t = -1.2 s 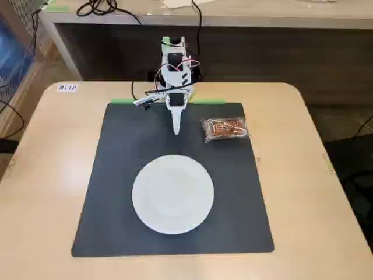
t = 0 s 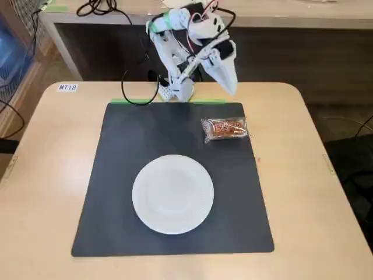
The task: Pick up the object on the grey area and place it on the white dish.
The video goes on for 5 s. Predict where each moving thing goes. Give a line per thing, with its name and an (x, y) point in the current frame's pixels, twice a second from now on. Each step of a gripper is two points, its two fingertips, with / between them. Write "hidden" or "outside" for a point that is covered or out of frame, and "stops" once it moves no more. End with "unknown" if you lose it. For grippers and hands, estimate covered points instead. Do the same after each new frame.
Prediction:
wrapped brown snack cake: (226, 129) (226, 129) (226, 129) (226, 129) (226, 129) (226, 129) (226, 129) (228, 133) (226, 143) (225, 154) (198, 164)
white robot gripper: (234, 95)/(231, 93) (241, 103)/(238, 101) (252, 117)/(241, 104) (240, 122)/(236, 103) (227, 135)/(224, 111) (231, 145)/(226, 121) (229, 146)/(224, 125) (236, 146)/(228, 131) (236, 154)/(225, 140) (237, 161)/(221, 150) (205, 175)/(195, 160)

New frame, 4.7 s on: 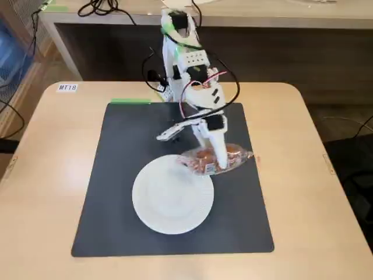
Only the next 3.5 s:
wrapped brown snack cake: (214, 159) (187, 167) (176, 170) stops
white robot gripper: (224, 169)/(209, 155) (192, 179)/(186, 164) (180, 188)/(177, 167) (179, 170)/(177, 151) (178, 147)/(177, 137) (177, 134)/(177, 131) stops

